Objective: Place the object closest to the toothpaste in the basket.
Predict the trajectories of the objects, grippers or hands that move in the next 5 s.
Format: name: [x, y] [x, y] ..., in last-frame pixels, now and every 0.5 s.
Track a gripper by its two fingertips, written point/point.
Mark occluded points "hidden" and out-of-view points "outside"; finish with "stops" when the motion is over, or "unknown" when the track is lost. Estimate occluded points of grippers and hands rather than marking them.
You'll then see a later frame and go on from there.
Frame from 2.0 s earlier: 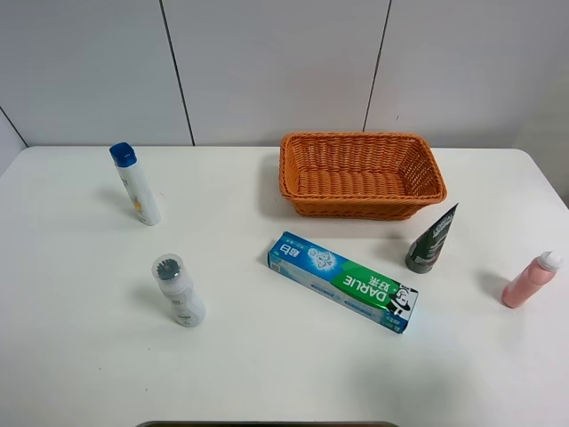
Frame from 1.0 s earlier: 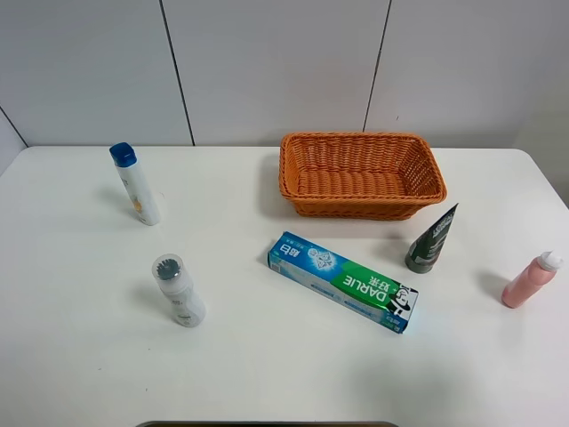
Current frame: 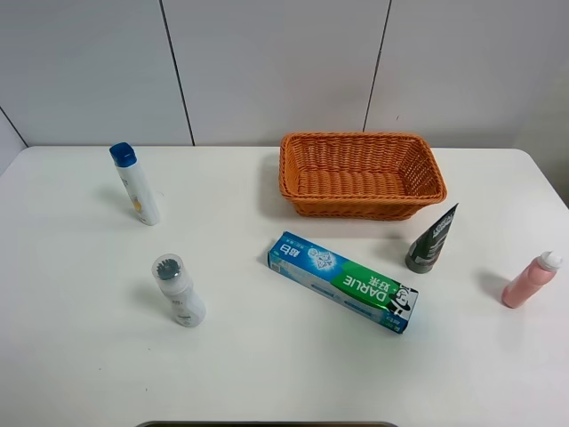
black robot gripper: outside [545, 174]/[567, 217] [494, 142]/[564, 182] [449, 162]/[518, 204] [429, 179]/[493, 222] [420, 201]/[481, 242] [411, 218]/[471, 254] [404, 234]/[462, 267] [408, 240]/[454, 265] [415, 244]/[446, 260] [421, 246]/[440, 256]

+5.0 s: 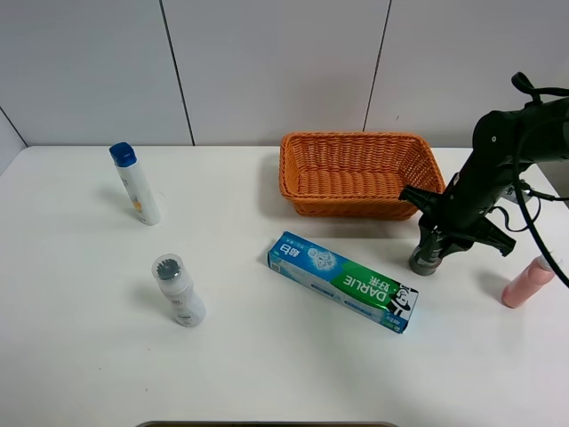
black cosmetic tube: [433, 245] [433, 245] [435, 238] [450, 209] [448, 180] [439, 135] [424, 89] [387, 115] [373, 144] [370, 170] [370, 171]
black robot gripper: [421, 246]/[440, 256] [421, 246]/[440, 256] [422, 239]/[441, 250] [439, 209]/[459, 222] [438, 180]/[461, 193] [429, 136]/[453, 146] [413, 92]/[437, 100] [374, 124]/[393, 128] [359, 155]/[377, 157] [357, 180]/[374, 181] [357, 181]/[374, 182]

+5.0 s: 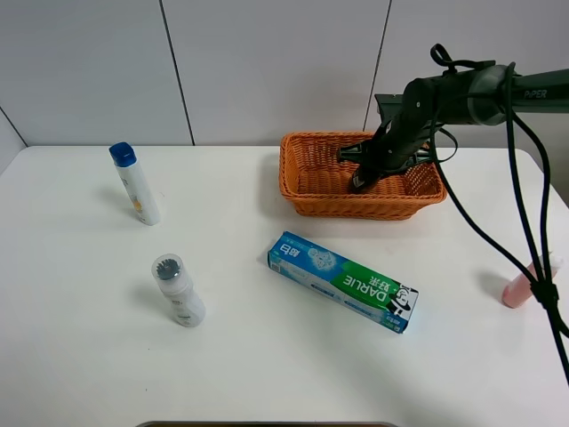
black cosmetic tube: [370, 171] [374, 174] [383, 181] [383, 180] [386, 179] [394, 181] stops
black robot gripper: [357, 181]/[374, 182] [353, 181]/[385, 181] [344, 178]/[407, 177] [345, 173]/[409, 172] [356, 148]/[414, 147] [381, 99]/[448, 100] [429, 36]/[514, 40] outside outside outside outside

